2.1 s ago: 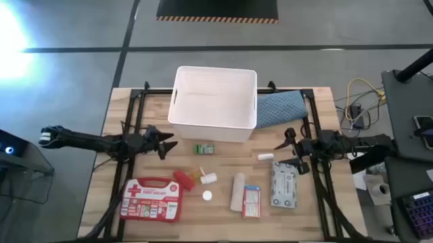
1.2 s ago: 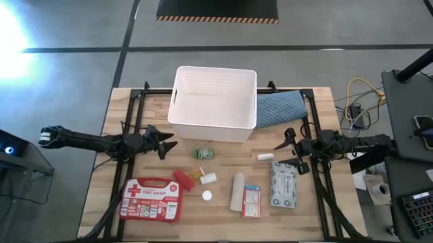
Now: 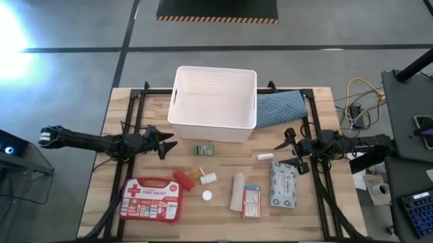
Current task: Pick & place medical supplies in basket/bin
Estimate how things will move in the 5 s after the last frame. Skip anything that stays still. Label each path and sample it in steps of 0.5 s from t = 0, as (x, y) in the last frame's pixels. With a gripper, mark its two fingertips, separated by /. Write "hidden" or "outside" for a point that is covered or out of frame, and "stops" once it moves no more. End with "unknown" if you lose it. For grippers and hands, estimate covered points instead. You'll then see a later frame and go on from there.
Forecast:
white plastic bin: (213, 103) (213, 103) (213, 103) (213, 103) (213, 103) (213, 103) (211, 103) (206, 103) (199, 104) (192, 104) (190, 104)
robot's left gripper: (173, 136)/(178, 143) (173, 136)/(178, 143) (175, 138)/(178, 142) (177, 140)/(179, 140) (186, 150)/(188, 158) (192, 155)/(194, 165) (189, 160)/(191, 170) (180, 174)/(182, 185) (175, 156)/(178, 167) (168, 158)/(170, 169) (168, 160)/(169, 171)
robot's right gripper: (278, 161)/(274, 150) (277, 160)/(274, 148) (276, 157)/(273, 146) (293, 115)/(290, 112) (278, 122)/(275, 122) (259, 147)/(262, 145) (245, 158)/(248, 150) (225, 165)/(225, 155) (230, 166)/(232, 156) (216, 174)/(218, 164) (200, 169)/(201, 158)

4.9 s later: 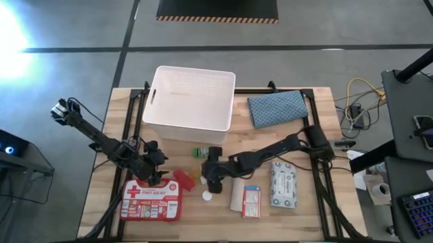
green-capped bottle: (204, 153) (204, 153) (204, 153) (203, 152) (203, 150) (202, 151) (192, 123) (211, 111) (219, 107) stops
slim white pill bottle: (208, 178) (208, 178) (208, 178) (209, 183) (211, 188) (212, 192) stops
robot's left gripper: (168, 160)/(169, 171) (168, 160)/(169, 171) (168, 159)/(169, 170) (168, 159)/(170, 170) (168, 159)/(170, 169) (168, 159)/(170, 169) (168, 159)/(171, 169) (172, 160)/(174, 171) (176, 161)/(178, 171) (189, 168)/(192, 179) (194, 170)/(199, 180)
robot's right gripper: (202, 173)/(203, 163) (203, 158)/(206, 147) (207, 156)/(210, 143) (206, 159)/(209, 146) (203, 158)/(208, 146) (203, 156)/(206, 149) (189, 137)/(194, 128) (204, 96)/(213, 87) (213, 123)/(221, 109) (244, 154)/(251, 139) (264, 173)/(274, 159)

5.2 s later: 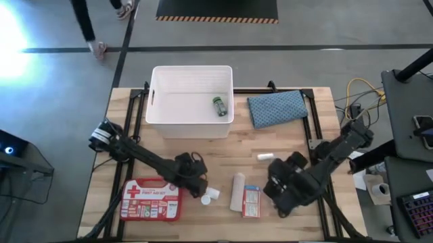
orange pill bottle: hidden hidden hidden (204, 144) (183, 78) (189, 103) (186, 98) stops
red and blue bandage box: (252, 202) (252, 202) (252, 202) (252, 202) (252, 202) (252, 202) (252, 202) (254, 205) (257, 209) stops
robot's left gripper: (196, 169)/(201, 179) (192, 167)/(197, 177) (197, 171)/(200, 177) (204, 140)/(207, 147) (180, 76)/(188, 81) (184, 106)/(190, 116) (182, 147)/(185, 160) (178, 162)/(182, 174) stops
robot's right gripper: (269, 177)/(280, 164) (271, 181)/(282, 169) (269, 179)/(281, 168) (265, 175)/(278, 164) (261, 170)/(274, 160) (258, 179)/(269, 167) (249, 186)/(260, 178) (235, 189)/(247, 184) (229, 192)/(240, 186) (216, 160)/(219, 157) (218, 70)/(225, 68)

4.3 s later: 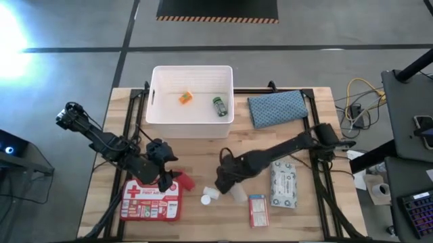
small white gauze roll: hidden hidden hidden (265, 157) (265, 157) hidden hidden (229, 113) hidden (184, 111) (175, 120)
robot's left gripper: (178, 160)/(182, 172) (176, 160)/(180, 172) (176, 161)/(180, 172) (176, 158)/(181, 170) (177, 157)/(182, 168) (179, 158)/(184, 170) (179, 158)/(184, 169) (179, 156)/(184, 168) (179, 151)/(185, 162) (179, 151)/(185, 162) (180, 157)/(186, 168)
robot's right gripper: (226, 180)/(229, 177) (222, 96)/(227, 94) (203, 74)/(212, 70) (237, 105)/(247, 91) (263, 149)/(266, 133) (264, 163)/(265, 149) (264, 162)/(266, 153) (237, 154)/(237, 153) (209, 96)/(211, 93) (212, 110)/(217, 98) (236, 159)/(238, 144)

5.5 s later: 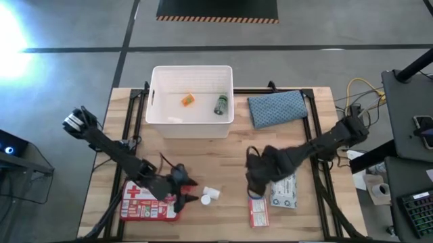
slim white pill bottle: (212, 192) (212, 192) (212, 192) (213, 189) (215, 184) (216, 182) (215, 185) (213, 189) (210, 194) (208, 171) (212, 101)
white round-capped bottle: (206, 200) (206, 200) (206, 200) (207, 198) (206, 154) (200, 104) (202, 111) (206, 117) stops
robot's left gripper: (198, 186)/(199, 198) (207, 192)/(206, 205) (209, 195)/(208, 208) (206, 196)/(206, 202) (211, 157)/(212, 164) (192, 88)/(198, 96) (182, 108)/(188, 121) (175, 133)/(182, 147) (174, 137)/(182, 150) (175, 142)/(180, 157) (173, 155)/(180, 166)
robot's right gripper: (252, 176)/(258, 164) (260, 187)/(266, 174) (259, 186)/(266, 173) (259, 185)/(266, 173) (258, 181)/(265, 170) (257, 179)/(264, 170) (232, 191)/(236, 179) (219, 195)/(222, 180) (208, 199)/(212, 185) (206, 175)/(208, 169) (205, 102)/(213, 93)

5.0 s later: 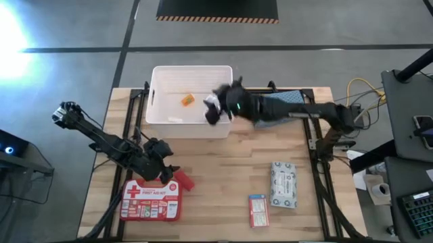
green-capped bottle: hidden hidden (210, 106) (210, 105) (211, 105) (212, 104) (214, 103) stops
orange pill bottle: (188, 99) (180, 99) (171, 98) stops
slim white pill bottle: (212, 101) (200, 103) (187, 104) (185, 102) (186, 98) (187, 97) (186, 104) (186, 112) (185, 118) stops
red bandage roll: (183, 180) hidden hidden hidden hidden hidden hidden hidden (201, 108) stops
grey patterned dressing packet: (283, 184) (283, 184) (283, 184) (283, 184) (283, 184) (283, 184) (283, 184) (283, 184) (283, 184) (283, 184) (265, 181)
robot's left gripper: (173, 155)/(180, 166) (178, 164)/(179, 179) (188, 178)/(185, 192) (190, 177)/(186, 190) (189, 177)/(189, 179) (209, 118)/(210, 119) (189, 70)/(195, 77) (205, 110)/(209, 123) (223, 170)/(225, 181) (219, 180)/(222, 189) (214, 174)/(218, 182)
robot's right gripper: (205, 102)/(213, 93) (200, 107)/(207, 93) (226, 139)/(231, 123) (235, 159)/(242, 144) (257, 160)/(267, 147) (260, 158)/(271, 145) (265, 184)/(275, 174) (266, 220)/(277, 213) (285, 200)/(299, 194) (285, 194)/(297, 191) (266, 189)/(275, 187)

